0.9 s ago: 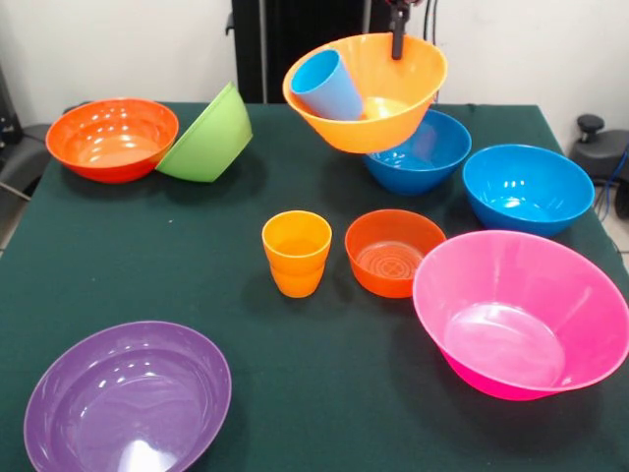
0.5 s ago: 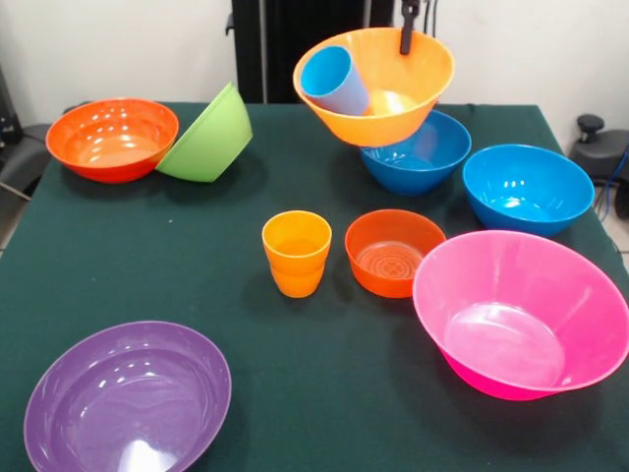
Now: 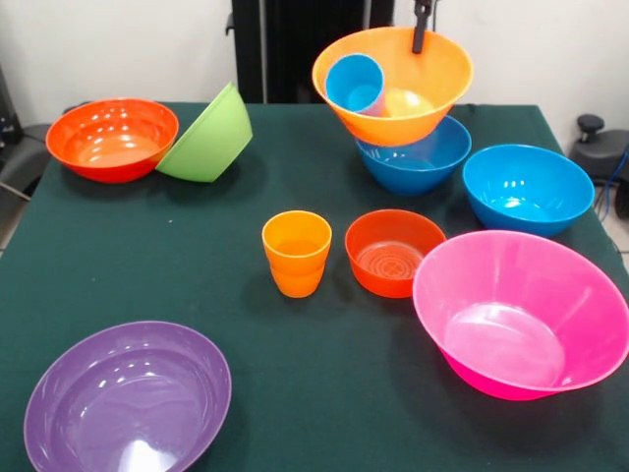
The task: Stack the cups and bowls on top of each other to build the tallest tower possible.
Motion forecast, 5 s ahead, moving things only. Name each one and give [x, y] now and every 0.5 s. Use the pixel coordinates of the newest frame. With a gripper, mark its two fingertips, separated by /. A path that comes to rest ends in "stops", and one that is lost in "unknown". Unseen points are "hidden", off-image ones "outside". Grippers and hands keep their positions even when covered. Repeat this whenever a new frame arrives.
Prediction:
large orange bowl: [392, 85] [395, 91] [399, 98] [410, 102] [411, 107] [414, 112] [431, 119] [432, 121] [418, 120] [399, 121] [402, 121]
light blue cup: [355, 85] [363, 94] [387, 109] [416, 110] [402, 121] [406, 126] [425, 129] [420, 129] [406, 128] [385, 134] [388, 137]
blue bowl: [413, 151] [413, 151] [413, 151] [412, 151] [412, 152] [410, 153] [402, 159] stops
gripper: [421, 52]/[421, 52] [424, 58]/[424, 58] [426, 67]/[426, 67] [434, 69]/[434, 69] [434, 75]/[434, 75] [446, 81]/[446, 81] [466, 87]/[466, 87] [467, 88]/[467, 88] [453, 88]/[453, 88] [425, 91]/[425, 91] [419, 92]/[419, 92]

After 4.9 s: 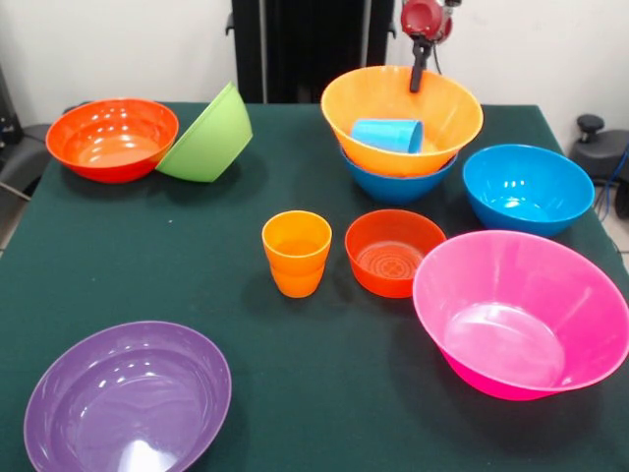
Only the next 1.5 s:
large orange bowl: [402, 121] [404, 124] [406, 126] [413, 128]
light blue cup: [387, 137] [391, 145] [393, 150] [401, 143]
gripper: [419, 92]/[419, 92] [424, 89]/[417, 87] [452, 73]/[443, 71] [480, 34]/[466, 33]

